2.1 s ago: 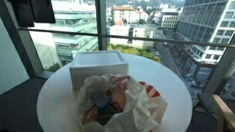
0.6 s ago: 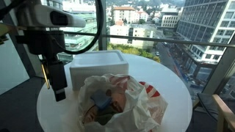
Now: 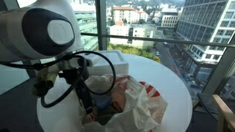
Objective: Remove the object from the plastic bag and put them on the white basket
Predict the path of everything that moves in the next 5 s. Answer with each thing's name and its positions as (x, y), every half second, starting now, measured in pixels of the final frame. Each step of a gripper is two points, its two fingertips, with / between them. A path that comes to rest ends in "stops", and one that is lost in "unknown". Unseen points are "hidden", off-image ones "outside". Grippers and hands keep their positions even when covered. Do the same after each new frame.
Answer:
red plush radish with green leaves: (107, 115) (107, 116) (106, 119) hidden hidden (104, 101) (98, 78) (87, 66) (76, 53) (73, 49) (81, 52)
blue sponge: (101, 99) (103, 102) (106, 103) hidden hidden (106, 101) (101, 102) (103, 102) (104, 102) stops
white and red plastic bag: (122, 105) (122, 105) (123, 106) (124, 106) (124, 106) (124, 102) (124, 98) (124, 99) (125, 101) stops
gripper: (89, 111)/(83, 98) (104, 117)/(98, 104) (115, 119)/(109, 106) (116, 119)/(112, 111) (114, 124)/(113, 122) (113, 107)/(113, 106) (106, 66)/(106, 65) (72, 33)/(71, 32) (60, 43)/(60, 43) (75, 47)/(74, 47) (83, 51)/(80, 51)

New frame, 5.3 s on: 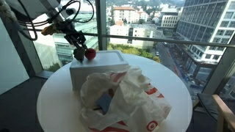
blue sponge: (105, 102) (105, 102) (105, 102) (105, 102) (105, 103) (106, 104) (109, 104) (106, 88) (99, 53) (81, 25) (83, 23)
pink cloth with red print: (106, 104) (106, 104) (106, 104) (106, 104) (106, 104) (106, 105) (106, 105) (101, 101) (97, 80) (91, 70) (93, 74)
gripper: (86, 48)/(80, 49) (98, 52)/(89, 55) (91, 91)/(83, 88) (92, 101)/(86, 93) (108, 107)/(102, 97) (113, 110)/(109, 101) (113, 109)/(112, 106) (110, 90)/(109, 88) (103, 53)/(102, 54) (83, 21)/(81, 23) (82, 20)/(81, 21)

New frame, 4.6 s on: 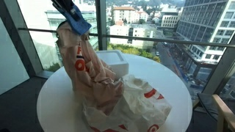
blue sponge: (77, 20) (84, 24) (91, 37) (103, 49) (112, 56) stops
pink cloth with red print: (90, 69) (93, 76) (94, 79) (94, 80) (94, 80) (94, 80) (94, 80) (94, 80) (94, 80) (95, 79) (97, 79)
gripper: (79, 19)/(77, 21) (86, 23)/(84, 24) (97, 40)/(96, 40) (95, 34)/(91, 36) (91, 25)/(84, 30) (73, 45)/(62, 46) (69, 74)/(56, 74) (79, 73)/(67, 74) (85, 78)/(76, 79) (83, 81)/(80, 81) (89, 61)/(87, 61)

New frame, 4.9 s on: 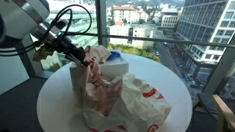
pink cloth with red print: (97, 79) (96, 79) (96, 79) (97, 80) (98, 81) (99, 81) (100, 79) (101, 71) (102, 51) (92, 45) (94, 47)
gripper: (87, 65)/(87, 65) (90, 43)/(89, 44) (78, 64)/(69, 66) (78, 71)/(65, 74) (90, 79)/(77, 84) (92, 84)/(86, 87) (92, 81)/(90, 81) (98, 65)/(97, 65) (102, 35)/(101, 36) (86, 29)/(85, 30) (89, 24)/(86, 30)

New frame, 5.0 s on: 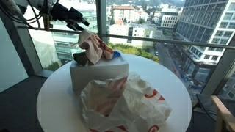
red plush radish with green leaves: (84, 58) (84, 58) (82, 56) (80, 57) (79, 58) (79, 58) hidden hidden hidden hidden hidden
pink cloth with red print: (94, 47) (94, 48) (89, 50) (88, 51) stops
white and red plastic bag: (125, 104) (125, 104) (125, 104) (125, 104) (125, 104) (125, 104) (125, 104) (127, 106) (128, 105) (129, 105) (130, 106)
gripper: (89, 24)/(86, 30) (90, 21)/(86, 28) (83, 33)/(81, 39) (79, 73)/(78, 71) (83, 87)/(79, 82) (84, 94)/(78, 89) (105, 104)/(94, 97) (120, 113)/(110, 102) (131, 108)/(119, 97) (132, 113)/(123, 100) (140, 114)/(131, 102)

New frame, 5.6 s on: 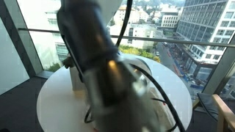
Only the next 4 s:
yellow tub with purple lid: hidden hidden hidden (118, 103) (111, 72) (100, 59) (95, 59) (100, 60) (100, 60)
gripper: (150, 126)/(141, 112) (150, 124)/(146, 117) (143, 131)/(139, 124) (129, 112)/(127, 106) (120, 79)/(117, 75) (108, 66)/(106, 63) (102, 63)/(100, 60) (108, 61)/(105, 58) (107, 55)/(103, 53)

